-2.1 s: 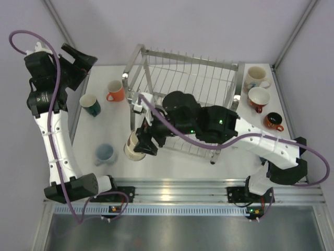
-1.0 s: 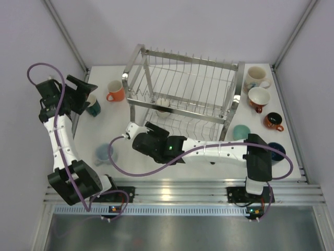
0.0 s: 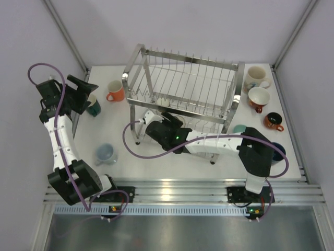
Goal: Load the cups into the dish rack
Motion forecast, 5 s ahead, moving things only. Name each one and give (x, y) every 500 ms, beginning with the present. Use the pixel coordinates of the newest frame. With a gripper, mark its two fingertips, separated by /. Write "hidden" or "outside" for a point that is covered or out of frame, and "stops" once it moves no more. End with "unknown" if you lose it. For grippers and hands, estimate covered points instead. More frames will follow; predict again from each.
small cream cup: (177, 123) (180, 119) (181, 116) (182, 114) (185, 112) (186, 112) stops
robot's right gripper: (167, 127)/(175, 118) (167, 123)/(176, 114) (171, 119)/(180, 110) (172, 115)/(181, 107) (174, 114)/(185, 105) (175, 114)/(186, 104) (173, 117)/(184, 106) (173, 121)/(180, 114) (179, 124)/(184, 119) (181, 120)/(186, 116) (181, 119)/(186, 115)

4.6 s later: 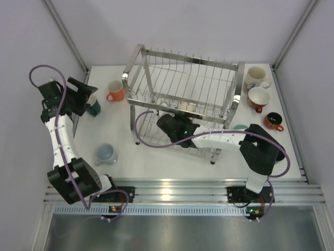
light blue footed mug: (105, 154) (105, 154) (105, 154) (105, 154) (105, 154) (105, 154) (105, 154) (106, 149) (105, 143) stops
robot's left gripper: (90, 104)/(96, 89) (89, 105)/(96, 90) (87, 106)/(95, 92) (81, 109)/(93, 98) (87, 119)/(100, 109) (101, 138)/(112, 130) (109, 153)/(118, 145) (111, 146)/(112, 145) (107, 136)/(109, 134) (99, 135)/(107, 128) (100, 136)/(109, 131)
robot's right gripper: (181, 120)/(186, 115) (181, 119)/(186, 115) (175, 129)/(181, 124) (171, 149)/(178, 140) (181, 150)/(188, 141) (184, 153)/(191, 145) (187, 155)/(194, 147) stops

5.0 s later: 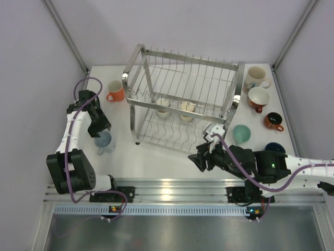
light blue footed mug: (105, 142) (105, 142) (105, 142) (88, 118) (88, 82) (91, 40) (117, 24) (159, 30) (169, 40) (169, 45) (169, 49)
robot's left gripper: (100, 136)/(109, 131) (107, 136)/(115, 133) (111, 138)/(113, 138) (99, 121)/(99, 121) (84, 79)/(84, 79) (84, 37)/(84, 37) (110, 17)/(110, 17) (152, 29)/(152, 29) (156, 38)/(156, 38) (157, 41)/(157, 41) (155, 47)/(155, 47)
robot's right gripper: (189, 155)/(196, 147) (188, 157)/(195, 149) (187, 158)/(194, 150) (185, 159)/(192, 149) (175, 154)/(181, 142) (185, 124)/(193, 109) (168, 84)/(176, 67) (169, 84)/(174, 68) (171, 73)/(176, 59) (174, 78)/(180, 65) (176, 75)/(183, 62)

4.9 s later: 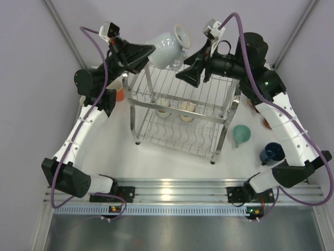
light blue footed mug: (168, 49) (173, 51) (175, 53) (176, 57) (179, 58) (191, 63) (191, 69) (202, 73) (212, 77) hidden hidden
robot's left gripper: (154, 46)/(154, 46) (160, 48)/(160, 48) (164, 51)/(163, 51) (168, 55)/(165, 51) (171, 50)/(167, 41) (147, 44)/(153, 35) (140, 54)/(149, 47) (142, 62)/(151, 56) (142, 65)/(151, 59) stops
robot's right gripper: (176, 75)/(184, 62) (173, 78)/(178, 65) (175, 70)/(177, 64) (177, 73)/(177, 71) (180, 72)/(181, 70) (192, 76)/(194, 75) (190, 83)/(192, 83) (201, 86)/(204, 86) (211, 91)/(214, 91) (215, 92)/(218, 92) (215, 90)/(218, 91)

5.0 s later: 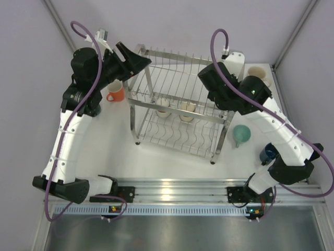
robot's left gripper: (140, 66)/(149, 60) (140, 66)/(149, 60) (139, 66)/(149, 60) (140, 66)/(149, 60) (139, 66)/(149, 61) (128, 61)/(138, 56) (103, 65)/(115, 58) (105, 83)/(116, 76) (114, 92)/(122, 85) (112, 83)/(121, 76) (114, 75)/(122, 68)
robot's right gripper: (215, 90)/(219, 90) (216, 88)/(221, 89) (217, 88)/(223, 89) (218, 87)/(223, 88) (226, 86)/(235, 88) (212, 74)/(223, 74) (250, 20)/(265, 22) (276, 74)/(285, 83) (270, 95)/(277, 102) (267, 95)/(275, 101) (267, 96)/(275, 101)

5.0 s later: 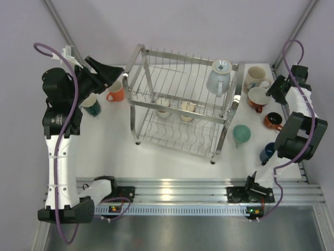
red floral mug: (258, 98) (258, 98) (258, 97) (259, 91) (270, 63) (262, 31) (238, 19) (215, 27) (201, 34) (195, 37) (190, 49)
robot's left gripper: (114, 75)/(122, 68) (113, 74)/(121, 67) (112, 72)/(121, 66) (112, 63)/(121, 59) (120, 60)/(126, 58) (132, 50)/(133, 49) (179, 48)/(179, 51) (199, 54)/(199, 60) (206, 59)/(205, 66) (205, 62)/(205, 64) (198, 74)/(198, 76)
robot's right gripper: (267, 96)/(275, 101) (266, 96)/(273, 101) (262, 101)/(265, 103) (262, 100)/(263, 100) (280, 66)/(281, 67) (277, 21)/(278, 22) (227, 11)/(227, 12) (205, 20)/(204, 20) (191, 30)/(191, 30) (189, 32)/(189, 32) (192, 43)/(190, 42)

